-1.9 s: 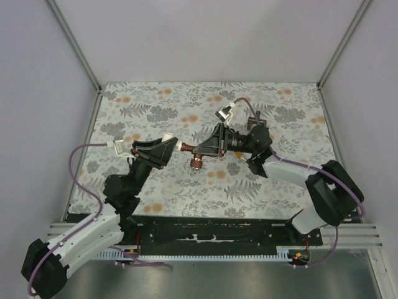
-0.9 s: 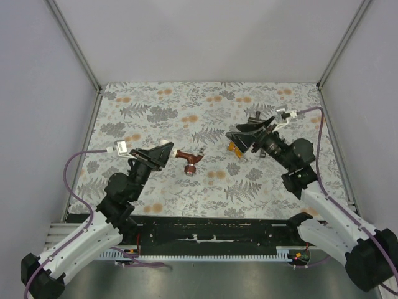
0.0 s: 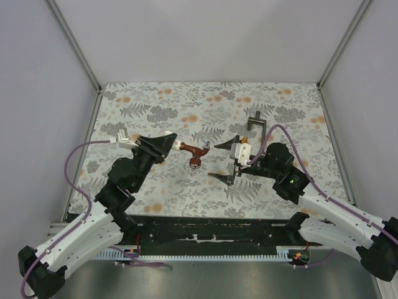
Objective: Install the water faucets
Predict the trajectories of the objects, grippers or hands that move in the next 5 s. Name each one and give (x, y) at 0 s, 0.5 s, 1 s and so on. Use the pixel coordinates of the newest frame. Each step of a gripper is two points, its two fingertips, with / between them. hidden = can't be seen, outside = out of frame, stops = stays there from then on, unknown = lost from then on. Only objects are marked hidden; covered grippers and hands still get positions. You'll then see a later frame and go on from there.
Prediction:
brown faucet: (195, 153) (196, 156) (192, 158) (193, 145) (190, 142) (195, 145) (204, 146) (209, 147) (208, 150) (203, 153) (200, 155)
white elbow pipe fitting: (172, 141) (174, 142) (172, 142) (170, 144) (165, 146) (170, 147) (179, 145) (185, 144) (187, 141) (186, 136) (184, 136)
robot's left gripper: (172, 137)/(175, 133) (175, 137)/(177, 134) (173, 136)/(175, 133) (169, 138)/(171, 138) (166, 141)/(168, 142) (171, 145)/(172, 142) (181, 141)/(181, 138) (186, 139)/(186, 135) (189, 138)/(190, 134) (190, 134)/(192, 135) (187, 129)/(188, 135)
robot's right gripper: (209, 173)/(214, 147) (201, 167)/(205, 144) (195, 162)/(197, 154) (197, 152)/(199, 150) (200, 146)/(207, 144) (211, 165)/(218, 141) (211, 171)/(215, 144) (210, 160)/(218, 136) (206, 161)/(211, 143) (202, 158)/(204, 153) (197, 155)/(196, 153)

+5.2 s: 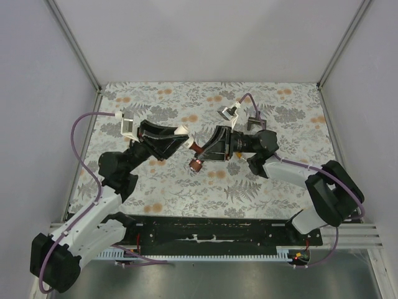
brown faucet: (199, 155) (195, 156) (190, 155) (190, 154) (190, 152) (190, 154) (187, 158) (192, 153) (193, 141) (191, 146) (189, 151)
white elbow pipe fitting: (184, 136) (178, 140) (173, 138) (172, 136) (171, 134) (171, 136) (172, 137) (172, 138) (168, 139) (167, 142) (166, 142)
robot's left gripper: (187, 130)/(188, 136) (178, 131)/(182, 135) (170, 131)/(175, 131) (171, 133)/(175, 130) (170, 130)/(173, 127) (170, 132)/(173, 129) (172, 133)/(175, 130) (172, 135)/(173, 133) (167, 133)/(167, 135) (162, 136)/(163, 138) (164, 139)/(164, 137)
robot's right gripper: (197, 155)/(195, 154) (213, 134)/(214, 134) (236, 132)/(248, 133) (230, 147)/(243, 134) (206, 178)/(213, 153) (194, 168)/(203, 145) (190, 161)/(194, 148) (192, 163)/(195, 156) (196, 148)/(198, 147) (200, 148)/(209, 144) (207, 166)/(214, 145)

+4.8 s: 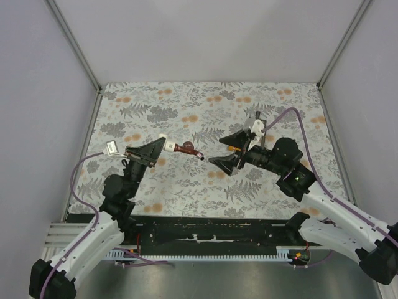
brown faucet: (189, 150) (189, 151) (190, 152) (190, 154) (196, 150) (201, 149) (201, 154) (199, 156) (197, 155) (187, 156) (179, 155)
white elbow pipe fitting: (166, 143) (167, 142) (168, 141) (168, 141) (174, 137) (179, 136) (179, 143) (176, 147) (175, 147) (164, 148) (156, 147)
robot's left gripper: (163, 138)/(163, 137) (166, 138)/(165, 135) (167, 138)/(166, 135) (166, 135)/(167, 138) (167, 136)/(174, 145) (166, 139)/(174, 136) (171, 144)/(180, 134) (174, 147)/(181, 138) (177, 145)/(180, 139) (166, 141)/(169, 139) (156, 140)/(161, 140)
robot's right gripper: (210, 158)/(219, 139) (200, 166)/(205, 145) (190, 160)/(192, 148) (187, 155)/(188, 152) (192, 154)/(192, 152) (203, 147)/(206, 144) (197, 157)/(200, 152) (196, 158)/(200, 152) (195, 156)/(198, 150) (184, 155)/(187, 153) (181, 150)/(184, 152)

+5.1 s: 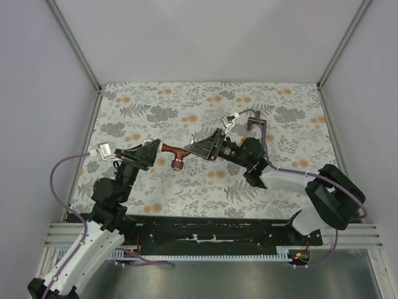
brown faucet: (178, 154) (177, 154) (180, 157) (180, 160) (180, 156) (183, 151) (186, 147) (189, 143) stops
white elbow pipe fitting: (154, 146) (154, 145) (157, 146) (159, 146) (157, 143) (157, 139) (161, 135) (165, 132) (163, 134) stops
robot's left gripper: (153, 139)/(158, 139) (152, 138)/(159, 136) (158, 141)/(165, 138) (161, 143)/(168, 140) (158, 140)/(165, 139) (155, 139)/(160, 142) (153, 141)/(160, 145) (159, 139)/(166, 139) (164, 132)/(168, 134) stops
robot's right gripper: (186, 147)/(188, 148) (201, 154)/(210, 139) (196, 168)/(200, 146) (185, 166)/(186, 151) (184, 158)/(185, 157) (184, 154)/(185, 153) (192, 148)/(192, 147) (192, 148)/(192, 148) (191, 150)/(191, 149) (189, 153)/(191, 147) (186, 147)/(186, 146)

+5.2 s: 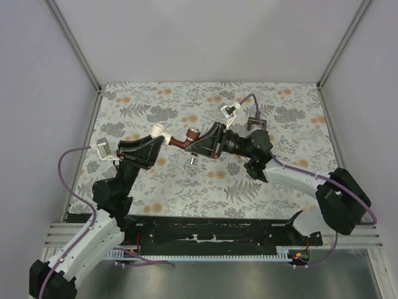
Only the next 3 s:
brown faucet: (187, 143) (200, 137) (247, 127) (292, 124) (299, 122) stops
white elbow pipe fitting: (160, 134) (174, 127) (230, 114) (284, 108) (295, 108) stops
robot's left gripper: (162, 132)/(164, 135) (163, 136)/(167, 143) (134, 142)/(149, 144) (133, 154)/(151, 154) (130, 155)/(148, 155) (129, 155)/(148, 155) (126, 155)/(145, 155)
robot's right gripper: (185, 146)/(185, 146) (191, 147)/(190, 146) (241, 124)/(242, 125) (292, 132)/(293, 135) (299, 113)/(299, 127) (309, 132)/(312, 149) (324, 133)/(332, 154)

